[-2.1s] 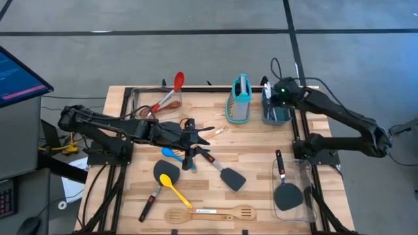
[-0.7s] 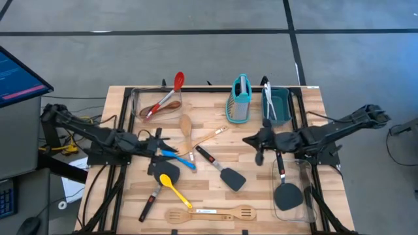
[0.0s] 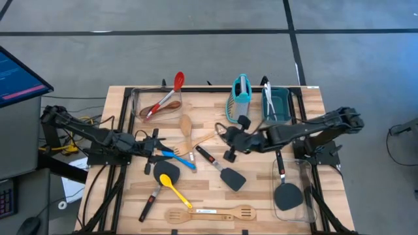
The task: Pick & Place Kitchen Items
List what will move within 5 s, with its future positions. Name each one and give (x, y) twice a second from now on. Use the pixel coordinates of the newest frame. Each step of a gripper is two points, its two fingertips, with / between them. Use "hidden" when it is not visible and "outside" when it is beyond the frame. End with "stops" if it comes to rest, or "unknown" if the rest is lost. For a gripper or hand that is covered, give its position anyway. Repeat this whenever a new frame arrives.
black rectangular spatula: (223, 170) (223, 170) (223, 170) (223, 170) (224, 170) (224, 170) (225, 168) (224, 163) (242, 153) (248, 155) (255, 158)
robot's right gripper: (221, 135)/(221, 135) (209, 150)/(209, 150) (213, 161)/(213, 161) (214, 164)/(216, 162) (213, 165)/(218, 158) (213, 168)/(218, 162) (216, 166)/(217, 164) (214, 159)/(216, 156) (232, 145)/(235, 144) (251, 150)/(253, 149) (252, 150)/(254, 149)

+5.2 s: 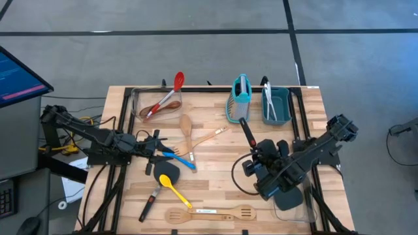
black rectangular spatula: (258, 159) (255, 155) (253, 151) (254, 153) (264, 163) (275, 172) (280, 180) (288, 185) (287, 184) (286, 186) (284, 188)
robot's right gripper: (251, 149)/(254, 147) (250, 145)/(253, 144) (246, 143)/(248, 141) (246, 143)/(249, 141) (255, 154)/(257, 153) (267, 163)/(270, 162) (272, 170)/(275, 169) (281, 176)/(284, 174) (280, 176)/(282, 174) (280, 179)/(281, 177) (278, 183)/(282, 179)

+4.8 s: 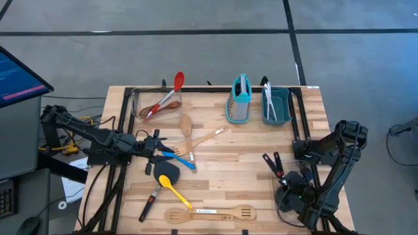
robot's left gripper: (175, 153)/(174, 157) (175, 152)/(174, 157) (175, 152)/(174, 157) (175, 153)/(174, 158) (175, 153)/(174, 157) (175, 152)/(174, 157) (175, 152)/(174, 157) (175, 152)/(174, 157) (175, 151)/(174, 156) (184, 158)/(184, 162) (186, 167)/(186, 168)
robot's right gripper: (279, 181)/(282, 178) (279, 183)/(282, 179) (277, 182)/(281, 178) (261, 175)/(264, 171) (228, 171)/(231, 166) (218, 157)/(220, 152) (207, 157)/(209, 152) (205, 156)/(207, 151) (205, 153)/(207, 148) (209, 151)/(212, 146) (219, 145)/(221, 141)

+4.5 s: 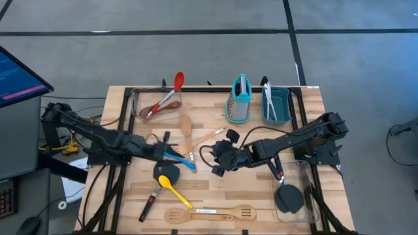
robot's left gripper: (184, 158)/(184, 162) (186, 167)/(186, 168) (186, 167)/(185, 168) (186, 166)/(186, 167) (184, 163)/(184, 164) (187, 169)/(186, 170) (182, 184)/(182, 185) (175, 183)/(173, 187) (175, 186)/(172, 194) (177, 193)/(174, 201) (177, 195)/(175, 199)
robot's right gripper: (209, 151)/(212, 146) (219, 145)/(221, 141) (224, 139)/(225, 136) (232, 159)/(231, 156) (230, 156)/(230, 152) stops

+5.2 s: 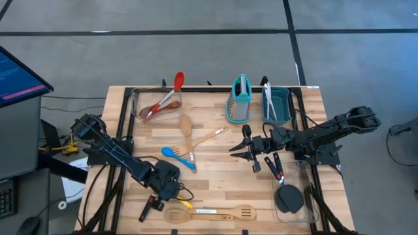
yellow spoon: (174, 190) (171, 168) (168, 146) (165, 124) (156, 100) (152, 97) (151, 99) (152, 101) (154, 103) stops
robot's left gripper: (176, 196)/(175, 198) (175, 200)/(174, 200) (178, 172)/(178, 173) (171, 122)/(171, 122) (160, 95)/(161, 95) (155, 94)/(156, 94) (153, 95)/(153, 95) (155, 99)/(156, 100) (155, 100)/(156, 100) (153, 98)/(157, 100) (157, 96)/(159, 97)

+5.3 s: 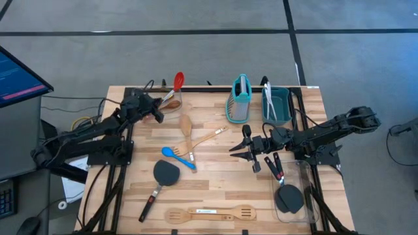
robot's left gripper: (162, 98)/(163, 99) (171, 115)/(172, 115) (176, 130)/(176, 130) (184, 130)/(184, 130) (183, 148)/(183, 148) (163, 169)/(163, 169) (151, 188)/(151, 188) (150, 192)/(151, 193) (151, 189)/(156, 193) stops

